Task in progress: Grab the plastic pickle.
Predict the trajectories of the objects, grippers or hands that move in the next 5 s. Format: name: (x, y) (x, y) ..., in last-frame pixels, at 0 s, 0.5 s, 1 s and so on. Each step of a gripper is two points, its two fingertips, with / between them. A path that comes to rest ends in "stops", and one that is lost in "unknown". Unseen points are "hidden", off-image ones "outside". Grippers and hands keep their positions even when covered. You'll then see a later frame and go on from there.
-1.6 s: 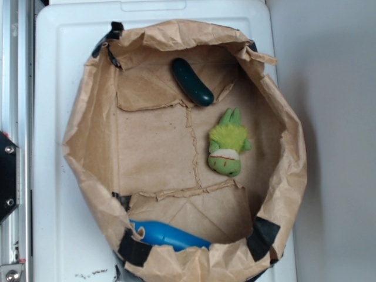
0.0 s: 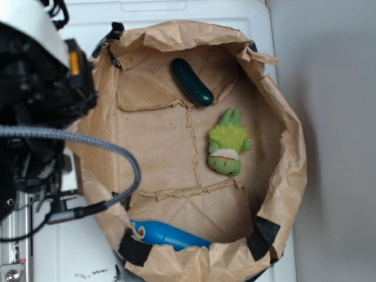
black robot gripper: (74, 170)/(72, 103) (87, 160)/(82, 94) (100, 149)/(93, 84) (116, 145)/(106, 80) (141, 162)/(132, 98) (170, 173)/(163, 110) (217, 157)/(211, 97) (236, 149)/(236, 90) (232, 137)/(239, 79) (210, 131)/(225, 75) (177, 129)/(200, 74)

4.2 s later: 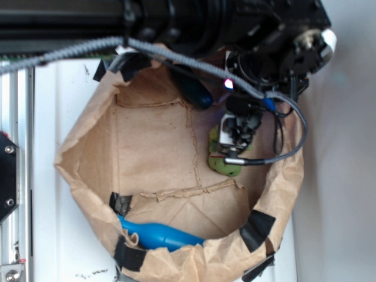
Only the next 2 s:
black robot gripper: (230, 133)/(240, 75) (197, 130)/(215, 74) (164, 128)/(190, 74) (155, 126)/(183, 74) (164, 132)/(193, 82)

